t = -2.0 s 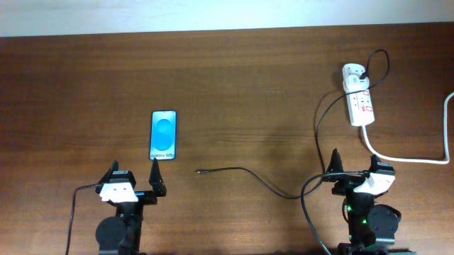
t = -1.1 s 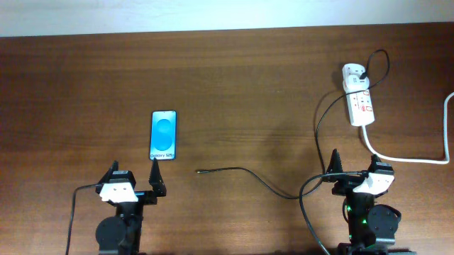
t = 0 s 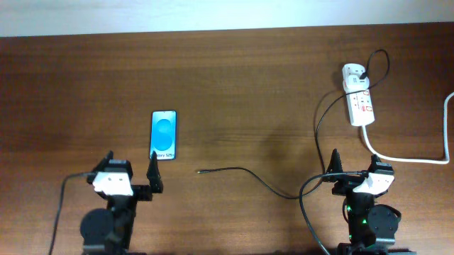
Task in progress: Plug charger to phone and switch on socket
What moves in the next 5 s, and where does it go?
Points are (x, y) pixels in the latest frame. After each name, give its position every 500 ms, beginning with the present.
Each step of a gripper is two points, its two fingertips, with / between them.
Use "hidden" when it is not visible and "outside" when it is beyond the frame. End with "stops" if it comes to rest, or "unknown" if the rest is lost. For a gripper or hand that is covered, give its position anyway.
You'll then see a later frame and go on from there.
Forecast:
blue-screen smartphone: (163, 135) (163, 135) (163, 135) (163, 135) (163, 135) (163, 135) (164, 137) (163, 144) (162, 145) stops
robot's left gripper: (113, 153)/(154, 153) (113, 126)/(154, 127) (126, 126)/(165, 129) (140, 126)/(174, 124) (145, 126)/(177, 125) (149, 136)/(180, 135) (151, 140)/(178, 139) (148, 147)/(179, 146) (149, 146)/(180, 144) (153, 145)/(177, 144) (150, 148)/(175, 147)

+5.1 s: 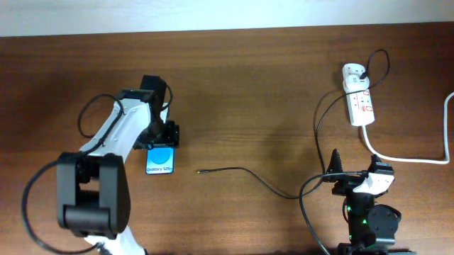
blue-screen smartphone: (161, 147) (155, 142) (153, 157) (152, 163) (153, 163) (158, 155) (176, 139) (179, 138) (191, 135) (193, 127) (192, 122)
robot's left gripper: (149, 147)/(174, 146) (141, 142)/(170, 140) (139, 160)/(167, 151) (139, 168)/(166, 154) (139, 169)/(166, 154) (141, 164)/(166, 147) (164, 144)/(185, 126) (166, 144)/(188, 126) (181, 141)/(200, 123) (183, 131)/(202, 114) (181, 127)/(200, 109)
robot's right gripper: (335, 151)/(372, 155) (335, 151)/(372, 155) (335, 151)/(372, 155) (335, 151)/(372, 155) (335, 151)/(372, 155) (335, 151)/(372, 155) (290, 177)/(309, 163) (282, 193)/(295, 174) (281, 207)/(286, 183) (285, 185)/(293, 172) (287, 133)/(299, 130)

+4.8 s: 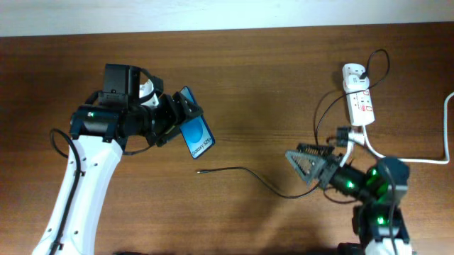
blue-screen smartphone: (192, 123) (192, 120) (192, 121) (192, 120) (192, 118) (191, 106) (187, 101) (196, 103) (204, 106) (207, 108) (215, 115)
robot's left gripper: (182, 128)/(200, 111) (181, 127)/(199, 109) (181, 127)/(199, 110) (180, 128)/(199, 110) (182, 125)/(198, 104) (185, 115)/(196, 90) (181, 111)/(189, 84) (192, 114)/(200, 87) (197, 116)/(207, 90) (196, 119)/(209, 85) (163, 102)/(194, 90)
robot's right gripper: (288, 153)/(298, 146) (281, 131)/(308, 128) (293, 175)/(324, 169) (293, 177)/(324, 172) (290, 165)/(318, 164) (267, 147)/(293, 129) (204, 138)/(224, 115) (204, 117)/(227, 98) (202, 111)/(209, 106) (205, 110)/(206, 109) (223, 114)/(223, 114)

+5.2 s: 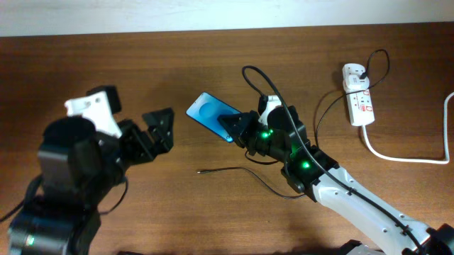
blue-screen smartphone: (217, 118) (215, 123) (219, 125) (211, 128) (206, 128) (204, 128) (199, 128) (185, 138) (166, 157) (159, 158) (159, 159)
robot's left gripper: (133, 122)/(171, 111) (125, 140)/(162, 125) (176, 156)/(189, 127) (198, 133)/(200, 112) (195, 127)/(196, 110) (202, 125)/(203, 118) (201, 122)/(201, 121) (176, 126)/(176, 126) (170, 151)/(170, 150) (162, 150)/(162, 149) (162, 151)/(162, 150)
robot's right gripper: (220, 119)/(220, 119) (222, 122)/(222, 122) (226, 122)/(226, 122) (211, 130)/(211, 131) (204, 130)/(204, 130) (203, 130)/(203, 131) (201, 129)/(203, 135) (209, 134)/(223, 154) (221, 175)/(247, 156) (213, 189)/(223, 166) (208, 173)/(217, 152)

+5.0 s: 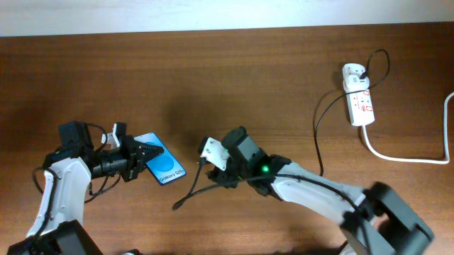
blue-screen smartphone: (159, 159) (159, 159) (159, 159) (159, 159) (159, 159) (159, 159) (158, 154) (151, 129) (147, 105) (126, 110) (93, 120)
black charger cable: (316, 144) (315, 144) (316, 144) (319, 145) (319, 145) (319, 145) (317, 145) (304, 142) stops
robot's left gripper: (162, 151)/(162, 150) (162, 151)/(162, 151) (162, 152)/(163, 151) (162, 152)/(163, 151) (162, 152)/(163, 151) (162, 152)/(163, 151) (162, 151)/(162, 151) (157, 117)/(157, 117) (152, 91)/(152, 90) (132, 96)/(132, 95) (90, 112)/(90, 111)
robot's right gripper: (207, 173)/(216, 152) (207, 169)/(214, 154) (211, 165)/(211, 165) (217, 185)/(223, 180) (221, 191)/(226, 179) (223, 190)/(226, 182) (226, 188)/(226, 187) (205, 181)/(206, 181) (185, 151)/(185, 151) (194, 174)/(219, 170) (191, 200)/(195, 174)

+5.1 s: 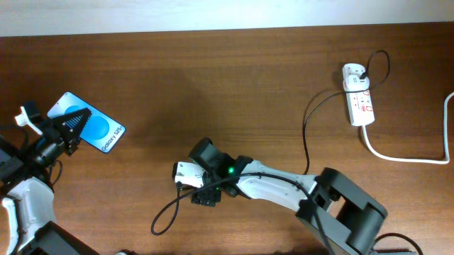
blue-screen smartphone: (87, 122) (87, 122) (97, 119) (133, 99) (144, 79) (151, 81) stops
black charger cable: (304, 141) (304, 141) (307, 141) (309, 138) (299, 129) (296, 125) stops
robot's left gripper: (90, 112)/(90, 111) (90, 112)/(90, 111) (96, 110)/(96, 110) (140, 86)/(140, 86) (151, 67)/(151, 66) (156, 71)/(156, 71) (157, 72)/(157, 72) (157, 72)/(157, 72) (157, 71)/(157, 71) stops
robot's right gripper: (191, 199)/(194, 174) (186, 191)/(187, 184) (211, 153)/(211, 153) (224, 131)/(224, 131) (196, 118)/(196, 118) (188, 118)/(188, 118) (188, 117)/(188, 117) (185, 119)/(185, 119) (184, 118)/(184, 118) (184, 117)/(184, 117) (182, 114)/(183, 114)

